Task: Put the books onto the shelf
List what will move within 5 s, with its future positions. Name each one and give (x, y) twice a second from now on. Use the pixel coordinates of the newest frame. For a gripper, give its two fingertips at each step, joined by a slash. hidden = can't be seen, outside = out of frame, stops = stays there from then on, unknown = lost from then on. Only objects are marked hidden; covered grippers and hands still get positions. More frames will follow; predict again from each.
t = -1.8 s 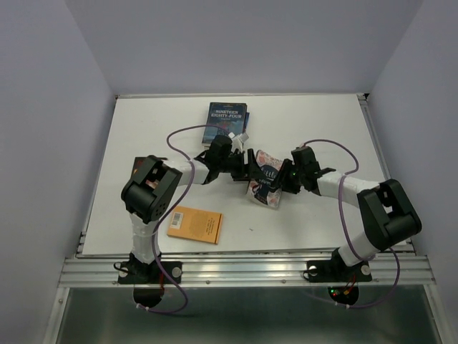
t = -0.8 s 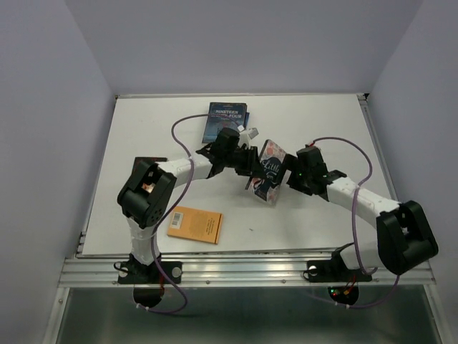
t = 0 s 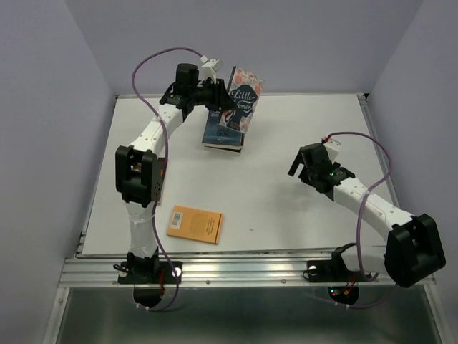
floral Little Women book: (241, 100) (233, 115) (230, 118) (227, 120) stops
dark brown Edward Tulane book: (147, 181) (147, 181) (147, 181) (147, 181) (147, 181) (147, 181) (155, 187) (165, 194) (168, 196) (182, 187) (204, 183)
robot's left gripper: (234, 105)/(238, 106) (224, 119)/(228, 118) (208, 120)/(224, 119) (186, 122)/(207, 121) (123, 166)/(141, 153) (119, 168)/(135, 155) (140, 166)/(156, 154) (165, 175)/(182, 162) (127, 199)/(135, 177) (149, 205)/(154, 185) (182, 197)/(192, 187)
robot's right gripper: (295, 169)/(317, 179) (294, 168)/(316, 178) (293, 168)/(315, 177) (290, 171)/(312, 179) (285, 174)/(308, 180) (282, 181)/(305, 185) (282, 181)/(305, 186) (280, 183)/(302, 187) (279, 185)/(301, 188) (279, 187)/(301, 191) (280, 190)/(302, 194)

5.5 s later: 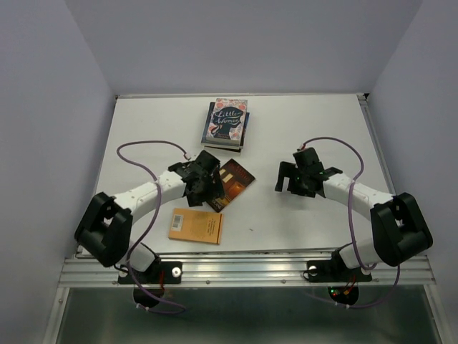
dark brown Edward Tulane book: (226, 186) (225, 186) (225, 186) (233, 191) (248, 196) (255, 195) (264, 196) (269, 194) (250, 189) (243, 201) (244, 197)
robot's left gripper: (201, 203)/(221, 197) (196, 169)/(217, 161) (200, 177)/(214, 172) (216, 187)/(226, 185) (230, 199)/(237, 195) (238, 198)/(244, 193) (246, 197)/(253, 192) (251, 197)/(257, 192) (255, 155)/(261, 151) (266, 165)/(272, 163) (234, 167)/(244, 165)
robot's right gripper: (276, 188)/(298, 192) (247, 187)/(267, 191) (236, 178)/(249, 183) (244, 180)/(252, 182) (249, 178)/(256, 179) (255, 178)/(261, 179) (264, 178)/(269, 179) (268, 177)/(273, 178) (270, 187)/(274, 188) (263, 206)/(266, 207) (263, 190)/(265, 190)

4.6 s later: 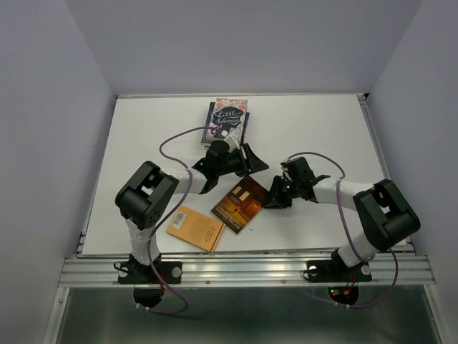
dark brown Edward Tulane book: (242, 204) (245, 196) (246, 192) (247, 191) (251, 187) (248, 191) (243, 192) (237, 148) (230, 103) (226, 110) (223, 109)
robot's left gripper: (262, 168)/(269, 165) (230, 172)/(240, 170) (220, 180)/(231, 177) (228, 186)/(237, 184) (238, 174)/(245, 171) (245, 192)/(252, 190) (240, 199)/(243, 199) (238, 150)/(240, 151) (227, 114)/(229, 115) (223, 118)/(226, 119) (219, 119)/(225, 120)
robot's right gripper: (263, 206)/(266, 207) (262, 185)/(265, 185) (259, 183)/(270, 183) (256, 192)/(262, 192) (259, 194)/(265, 195) (259, 196)/(264, 197) (257, 197)/(261, 198) (269, 180)/(291, 185) (277, 182)/(300, 187) (274, 182)/(297, 188) (273, 182)/(295, 188)

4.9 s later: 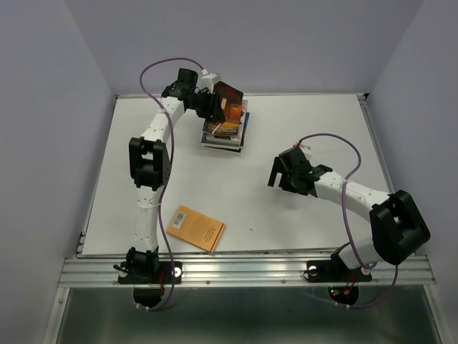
dark brown Edward Tulane book: (223, 109) (222, 111) (221, 113) (220, 115) (225, 117) stops
orange paperback book: (196, 229) (196, 229) (196, 229) (196, 229) (196, 229) (196, 229) (196, 229) (194, 229) (201, 216) (221, 201) (238, 198)
robot's left gripper: (219, 119)/(225, 120) (215, 117)/(229, 120) (204, 117)/(222, 121) (204, 117)/(222, 121) (211, 121)/(227, 126) (207, 114)/(226, 119) (178, 124)/(202, 121) (138, 171)/(158, 155) (131, 175)/(149, 157) (145, 173)/(163, 157) (190, 193)/(209, 185)
robot's right gripper: (273, 182)/(295, 188) (271, 184)/(294, 190) (270, 185)/(292, 191) (270, 185)/(292, 191) (269, 188)/(291, 194) (268, 189)/(291, 193) (241, 200)/(261, 189) (194, 234)/(203, 211) (184, 232)/(196, 210) (222, 200)/(242, 188) (244, 187)/(265, 182)

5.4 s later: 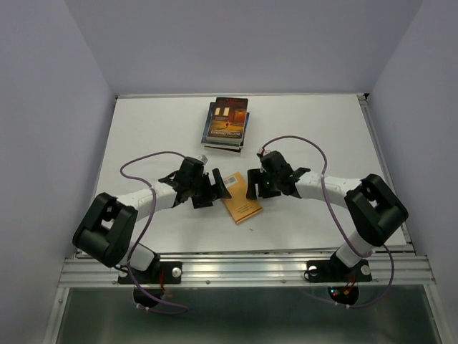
orange paperback book: (239, 198) (243, 197) (249, 195) (253, 193) (249, 185) (238, 169) (235, 189) (238, 193) (238, 194) (244, 200) (254, 201)
robot's left gripper: (212, 203)/(230, 196) (230, 202)/(245, 196) (236, 194)/(248, 189) (252, 191)/(260, 188) (247, 184)/(251, 184) (234, 163)/(240, 164) (235, 187)/(244, 193) (234, 192)/(256, 201) (219, 207)/(240, 207) (238, 225)/(255, 226) (245, 216)/(263, 217)
robot's right gripper: (246, 197)/(262, 195) (249, 204)/(257, 203) (253, 206)/(259, 206) (253, 211)/(257, 211) (256, 207)/(260, 208) (279, 190)/(292, 192) (284, 188)/(301, 193) (272, 187)/(292, 190) (221, 175)/(238, 168) (221, 181)/(238, 174) (250, 199)/(271, 197)

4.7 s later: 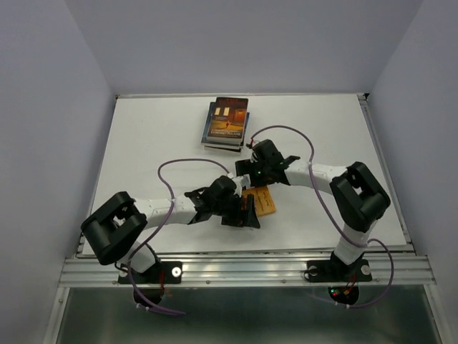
orange paperback book: (248, 204) (258, 200) (258, 196) (261, 194) (262, 193) (264, 197) (265, 200) (265, 199) (266, 196) (263, 188) (253, 192)
robot's left gripper: (243, 225)/(259, 226) (247, 212)/(265, 212) (236, 195)/(254, 192) (245, 190)/(260, 188) (257, 175)/(270, 175) (257, 185)/(266, 187) (255, 191)/(262, 192) (257, 191)/(264, 191) (269, 194)/(272, 195) (270, 217)/(273, 217) (244, 206)/(257, 204)
robot's right gripper: (237, 188)/(257, 183) (257, 198)/(277, 198) (260, 191)/(279, 193) (263, 196)/(272, 198) (261, 200)/(270, 203) (268, 205)/(275, 208) (269, 206)/(275, 210) (271, 209)/(276, 211) (267, 206)/(271, 208) (269, 186)/(269, 186) (266, 183)/(267, 183)

